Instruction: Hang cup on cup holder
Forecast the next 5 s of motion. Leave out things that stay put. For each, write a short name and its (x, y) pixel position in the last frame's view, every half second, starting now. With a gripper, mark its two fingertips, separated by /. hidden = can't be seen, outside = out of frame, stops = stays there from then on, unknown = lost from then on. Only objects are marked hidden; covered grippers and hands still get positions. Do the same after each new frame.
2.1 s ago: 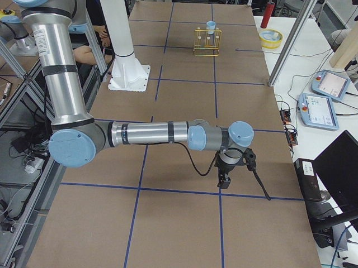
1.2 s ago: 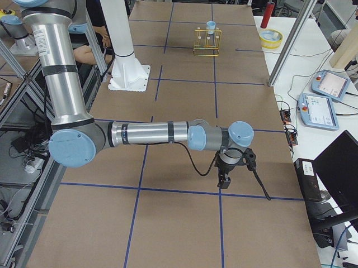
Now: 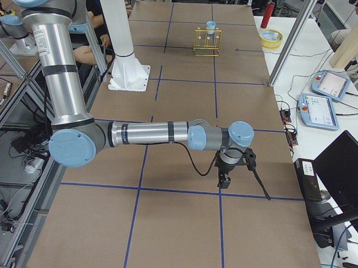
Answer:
robot's left gripper: outside outside/(200, 2) (199, 4)/(199, 9) (198, 11)/(199, 16) (199, 16)/(201, 20) (200, 18)/(202, 22) (201, 21)/(204, 26) (204, 24)/(207, 30) (206, 26)/(208, 31) stops

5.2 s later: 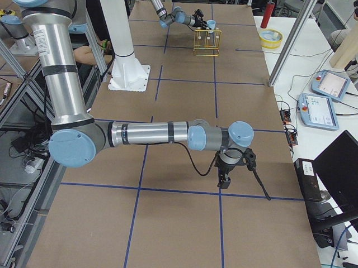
light blue cup: (211, 26) (211, 26) (213, 23) (216, 19) (218, 15) (214, 6) hidden hidden hidden (202, 0) (201, 3)
robot's left gripper: (206, 26)/(210, 31) (208, 27)/(212, 32) (209, 27)/(212, 33) (212, 26)/(215, 30) (218, 18)/(221, 20) (215, 10)/(217, 8) (210, 6)/outside (205, 4)/outside (203, 4)/outside (203, 3)/outside (202, 4)/outside

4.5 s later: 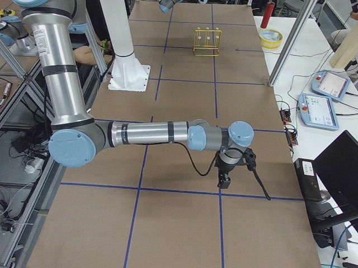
light blue cup: (202, 0) (201, 4) (200, 7) (199, 11) (199, 16) (199, 19) (199, 20) (199, 21) (200, 22) (200, 26) (199, 31)
robot's left gripper: (203, 3)/outside (202, 5)/outside (201, 11)/(203, 5) (200, 16)/(202, 10) (200, 20)/(202, 15) (200, 22)/(202, 17) (200, 23)/(202, 18) (200, 25)/(202, 20) (201, 26)/(203, 21) stops

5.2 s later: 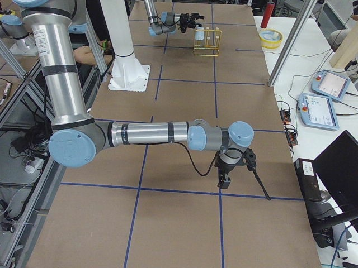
robot's left gripper: (201, 27)/(203, 20) (204, 21)/(207, 13) (206, 14)/(210, 3) (206, 13)/(213, 2) (208, 8)/outside (208, 3)/(213, 1) outside outside outside outside/(193, 1) outside/(194, 1)

